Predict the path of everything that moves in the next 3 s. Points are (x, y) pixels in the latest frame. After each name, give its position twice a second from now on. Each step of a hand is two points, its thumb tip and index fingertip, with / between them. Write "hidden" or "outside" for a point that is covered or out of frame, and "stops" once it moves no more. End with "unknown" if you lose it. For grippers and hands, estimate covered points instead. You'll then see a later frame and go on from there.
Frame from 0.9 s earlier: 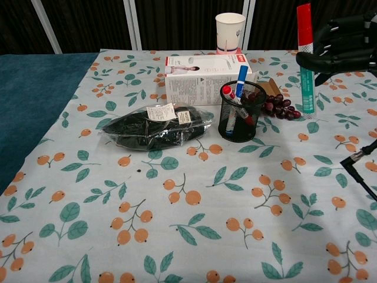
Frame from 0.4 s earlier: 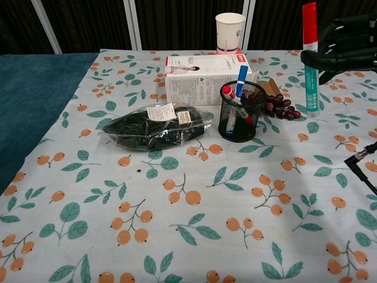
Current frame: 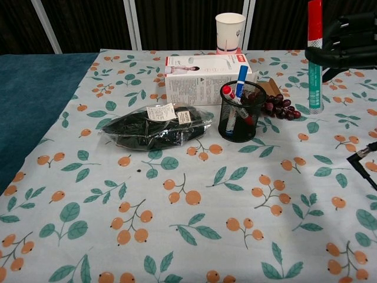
green marker with red cap: (315, 57) (311, 57) (280, 45) (263, 48) (251, 56) (247, 82) (244, 108)
right robot hand: (307, 53)/(318, 45) (303, 53)/(313, 45) (272, 38)/(282, 31) (255, 43)/(265, 37) (244, 52)/(253, 46) (240, 68)/(250, 53) (237, 77)/(247, 53)

